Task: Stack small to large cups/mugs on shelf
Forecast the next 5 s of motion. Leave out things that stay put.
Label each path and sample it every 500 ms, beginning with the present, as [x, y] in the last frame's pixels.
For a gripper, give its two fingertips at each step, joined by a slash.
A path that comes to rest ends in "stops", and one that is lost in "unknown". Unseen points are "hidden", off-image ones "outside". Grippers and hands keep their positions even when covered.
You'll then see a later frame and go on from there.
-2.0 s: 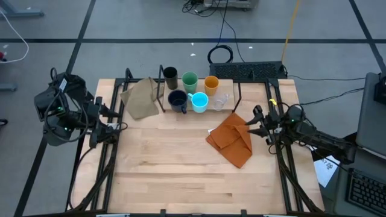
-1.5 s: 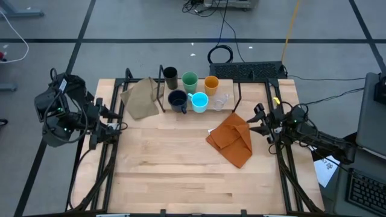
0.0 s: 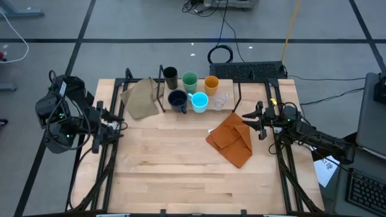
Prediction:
robot's left gripper: [126, 121]/[125, 136] [130, 121]/[132, 136] [136, 138]/[131, 157] [118, 101]/[114, 117] [113, 97]/[109, 110] [110, 102]/[108, 115] [123, 99]/[124, 112] [141, 102]/[142, 114] [148, 107]/[149, 118] [151, 114]/[151, 126] [152, 118]/[152, 130]

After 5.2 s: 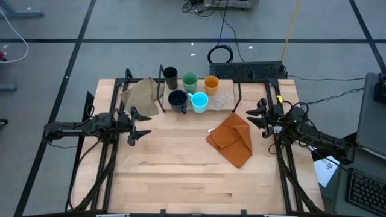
robot's right gripper: [246, 118]/[246, 113] [247, 122]/[246, 118] [247, 131]/[245, 126] [248, 136]/[246, 131] [241, 130]/[241, 126] stops

